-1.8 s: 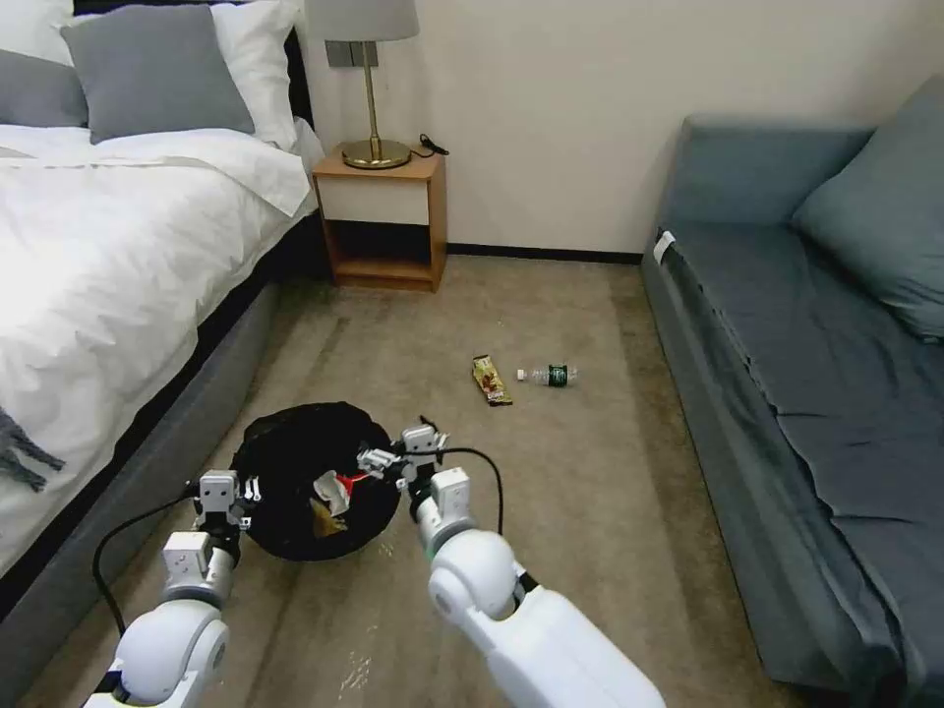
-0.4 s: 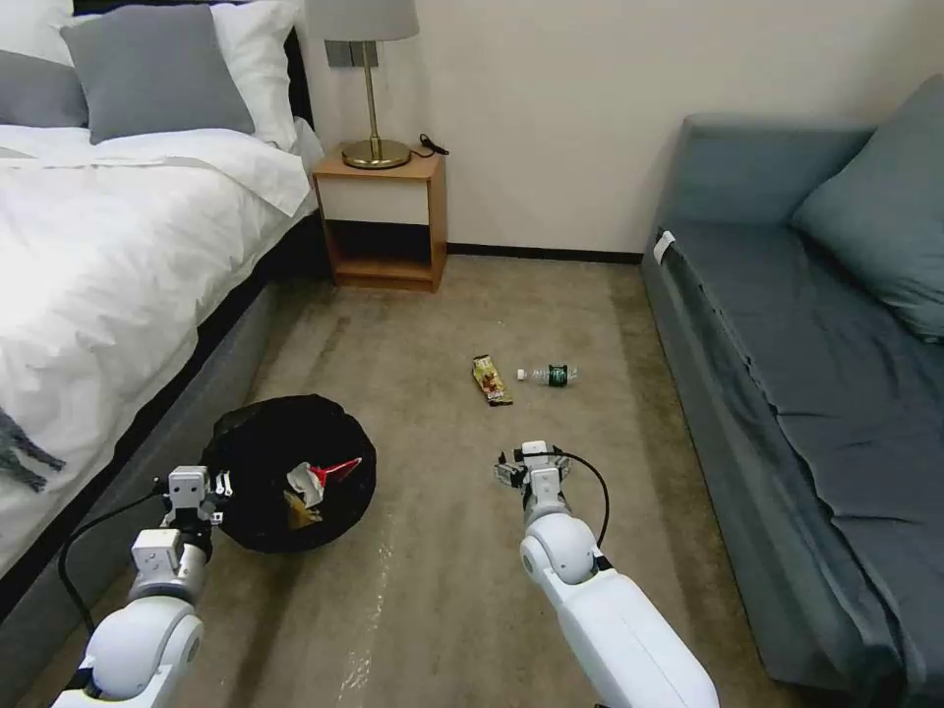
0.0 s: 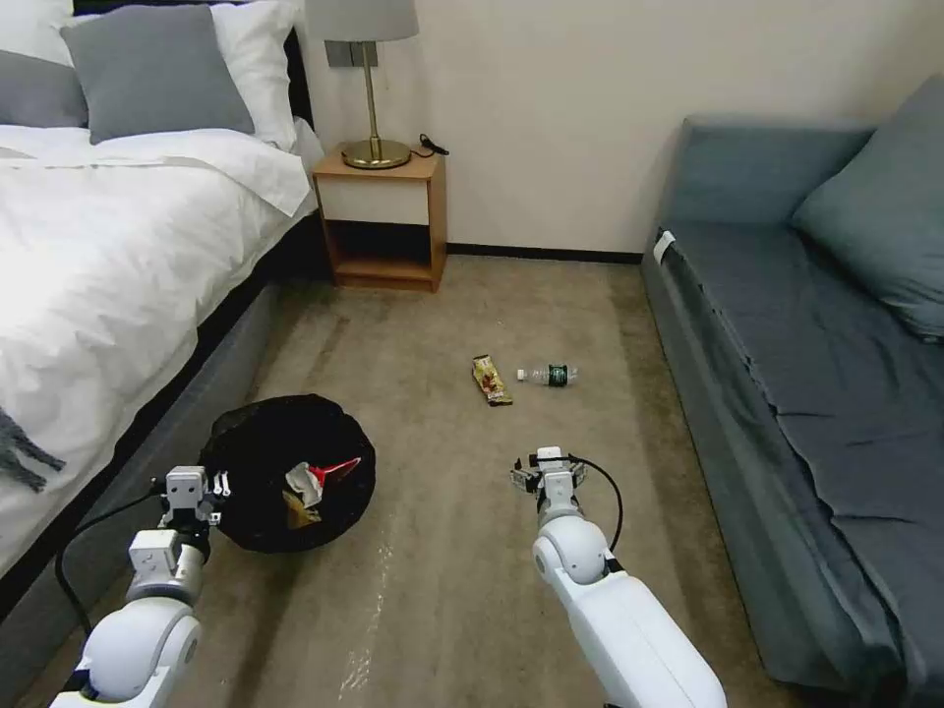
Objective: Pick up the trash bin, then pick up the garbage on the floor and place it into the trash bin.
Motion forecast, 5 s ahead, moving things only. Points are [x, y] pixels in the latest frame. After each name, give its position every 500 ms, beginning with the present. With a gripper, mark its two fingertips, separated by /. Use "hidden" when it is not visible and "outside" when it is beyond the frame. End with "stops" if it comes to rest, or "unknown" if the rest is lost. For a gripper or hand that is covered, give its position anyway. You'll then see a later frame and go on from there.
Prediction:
gold snack wrapper: [491, 381] [491, 381] [491, 395] [494, 409] [496, 429] [498, 456] [501, 492] [503, 527] [506, 568] [507, 581] [507, 581]
plastic water bottle with green label: [549, 376] [549, 376] [552, 389] [555, 405] [560, 424] [565, 450] [574, 486] [581, 521] [590, 562] [594, 575] [594, 575]
robot's right gripper: [570, 457]/[520, 462] [574, 458]/[524, 462] [571, 458]/[522, 463] [562, 456]/[513, 462] [567, 460]/[518, 465] [568, 458]/[519, 463] [568, 455]/[519, 462] [559, 450]/[510, 460] [549, 448]/[501, 461] [551, 444]/[503, 459] [549, 428]/[503, 446]

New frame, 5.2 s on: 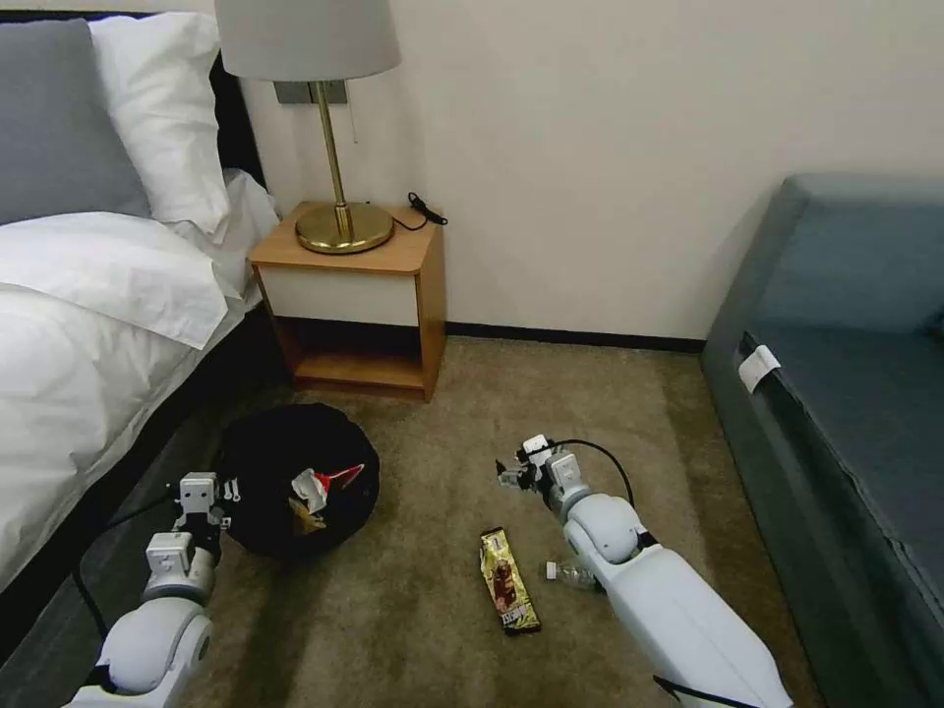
trash bin with black liner: [297, 481] [295, 481] [291, 481] [288, 482] [289, 482] [289, 483] [290, 485] [297, 488] [313, 488] [329, 488] [339, 488]
gold snack wrapper: [507, 581] [507, 581] [507, 581] [507, 581] [511, 579] [509, 573] [503, 554] [480, 500] [417, 480] [354, 460] [356, 469]
robot's left gripper: [228, 457]/[231, 457] [227, 456]/[230, 456] [222, 458]/[224, 458] [219, 458]/[222, 458] [220, 458]/[223, 458] [220, 457]/[223, 457] [222, 460]/[224, 460] [228, 462]/[230, 462] [251, 460]/[253, 460] [268, 459]/[270, 460] [277, 455]/[279, 456]
robot's right gripper: [542, 443]/[498, 465] [510, 503]/[470, 531] [510, 548]/[473, 580] [518, 553]/[483, 586] [516, 559]/[489, 584] [507, 562]/[499, 570] [501, 545]/[501, 546] [480, 468]/[479, 468] [415, 438]/[415, 438] [357, 442]/[357, 442] [353, 456]/[353, 456]

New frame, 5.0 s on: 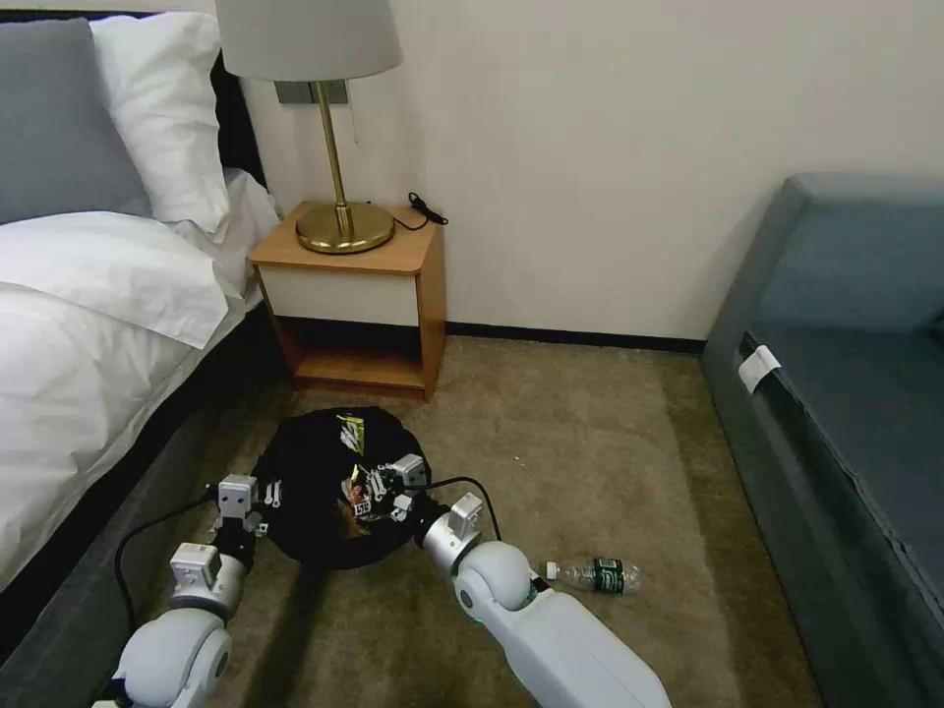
trash bin with black liner: [339, 488] [341, 488] [340, 489] [333, 487] [326, 486] [321, 487] stops
gold snack wrapper: [356, 469] [364, 472] [348, 488] [340, 488] [335, 486] [330, 489] [327, 490] [328, 492] [330, 495] [327, 502] [314, 514]
robot's left gripper: [277, 455]/[279, 456] [279, 455]/[281, 455] [277, 457]/[280, 457] [274, 455]/[276, 455] [261, 454]/[263, 455] [256, 455]/[259, 456] stops
robot's right gripper: [353, 456]/[353, 456] [368, 454]/[353, 462] [380, 455]/[339, 479] [398, 453]/[350, 481] [461, 468]/[421, 507] [533, 496]/[508, 544] [571, 533]/[554, 584] [598, 546]/[585, 597] [622, 556]/[610, 601] [620, 567]/[613, 595] [618, 574]/[614, 588]

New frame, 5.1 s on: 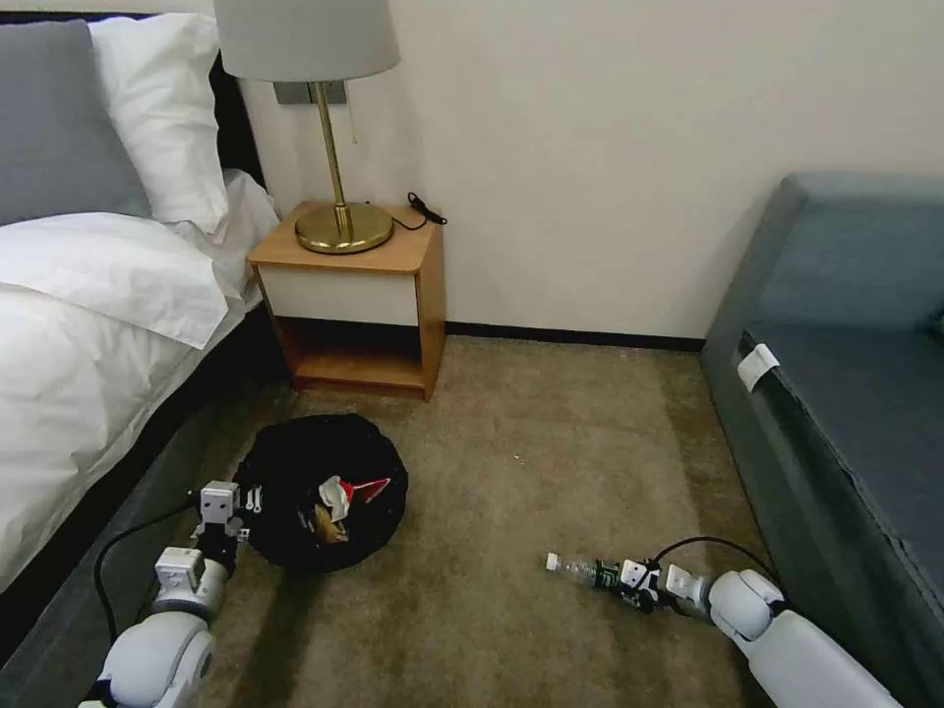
trash bin with black liner: [322, 493] [322, 492] [327, 490] [330, 490] [333, 489] [339, 488] [340, 488] [335, 483] [332, 472] [337, 465] [360, 480]
plastic water bottle with green label: [594, 575] [581, 545] [517, 485] [442, 444] [383, 449] [358, 473] [345, 487] [312, 498] [315, 489] [327, 485] [351, 498]
robot's left gripper: [257, 462]/[259, 462] [257, 462]/[259, 462] [262, 456]/[265, 456] [267, 456]/[269, 457] [270, 455]/[272, 455] [276, 456]/[278, 456] [274, 458]/[277, 458] [271, 458]/[273, 458] [261, 450]/[264, 450] [274, 468]/[276, 466] [290, 501]/[291, 499]
robot's right gripper: [616, 571]/[613, 585] [603, 545]/[598, 558] [536, 482]/[529, 493] [436, 449]/[426, 458] [384, 463]/[372, 472] [378, 491]/[364, 503] [399, 477]/[361, 510] [419, 438]/[374, 471] [500, 404]/[453, 420] [575, 398]/[526, 400] [610, 398]/[561, 396]

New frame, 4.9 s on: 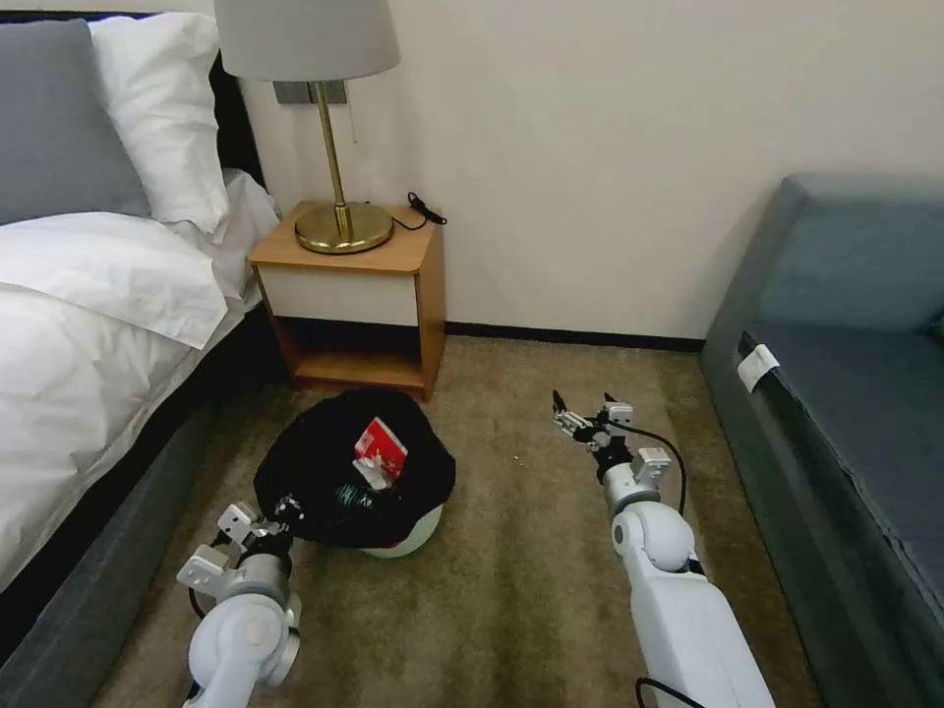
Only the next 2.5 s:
trash bin with black liner: [358, 478] [364, 490] [369, 500] stops
plastic water bottle with green label: [350, 496] [354, 505] [359, 513] stops
robot's left gripper: [291, 496]/[292, 494] [302, 513]/[308, 506] [277, 525]/[307, 499] [226, 515]/[286, 491] [223, 483]/[292, 485] [254, 470]/[324, 477]
robot's right gripper: [607, 397]/[557, 395] [615, 401]/[565, 399] [613, 403]/[563, 401] [613, 409]/[562, 408] [624, 423]/[571, 422] [629, 439]/[575, 437]

